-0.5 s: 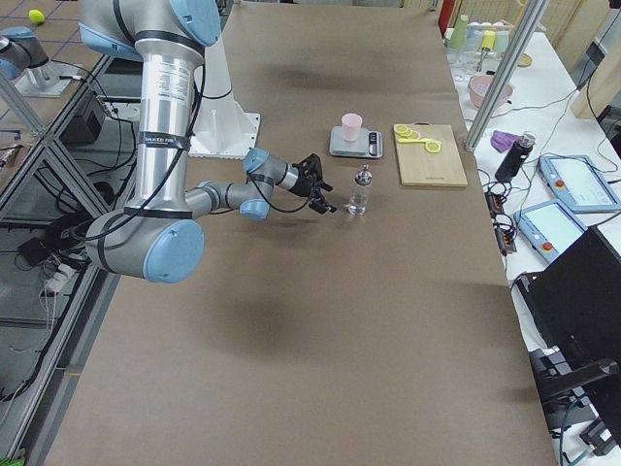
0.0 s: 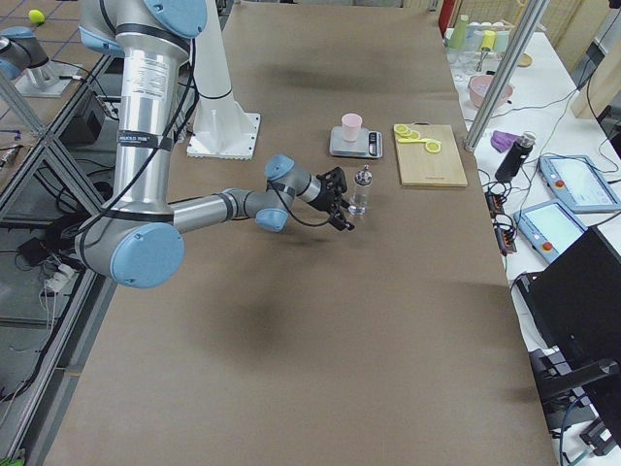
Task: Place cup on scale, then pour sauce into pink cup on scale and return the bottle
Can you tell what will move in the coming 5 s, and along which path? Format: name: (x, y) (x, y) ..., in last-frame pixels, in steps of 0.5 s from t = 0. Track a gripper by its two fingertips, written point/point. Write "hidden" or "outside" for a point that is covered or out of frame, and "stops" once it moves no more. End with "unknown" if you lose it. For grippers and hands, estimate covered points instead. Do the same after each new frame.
robot's right gripper: (354, 215)/(358, 236) (376, 259)/(383, 282) (392, 282)/(402, 309) (373, 276)/(378, 307) (334, 289)/(331, 322) (333, 292)/(330, 325) (330, 294)/(328, 327) (328, 292)/(325, 325) stops

